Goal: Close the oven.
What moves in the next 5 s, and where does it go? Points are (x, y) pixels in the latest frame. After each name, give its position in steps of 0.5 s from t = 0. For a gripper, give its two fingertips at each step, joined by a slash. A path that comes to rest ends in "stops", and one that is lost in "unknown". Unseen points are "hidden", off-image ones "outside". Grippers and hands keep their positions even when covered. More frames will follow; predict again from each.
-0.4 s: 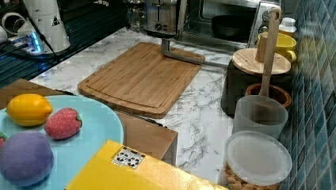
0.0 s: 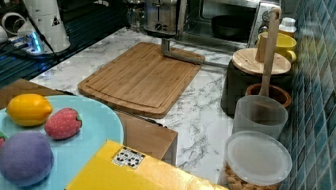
toaster oven door: (206, 47) (206, 47) (206, 47) (206, 47) (206, 47) (206, 47) (206, 47) (206, 47) (206, 47) (207, 43) (209, 36)
robot gripper: outside outside (179, 7)/(183, 7) (177, 23)/(182, 23) (176, 43)/(183, 43) (180, 54)/(188, 54) (183, 55)/(191, 54) (185, 53)/(192, 52) (187, 54)/(193, 53) (191, 46)/(196, 45) (196, 33)/(201, 32)

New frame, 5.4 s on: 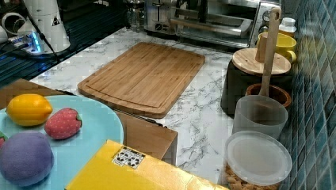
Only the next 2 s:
toaster oven door: (211, 30) (216, 23) stops

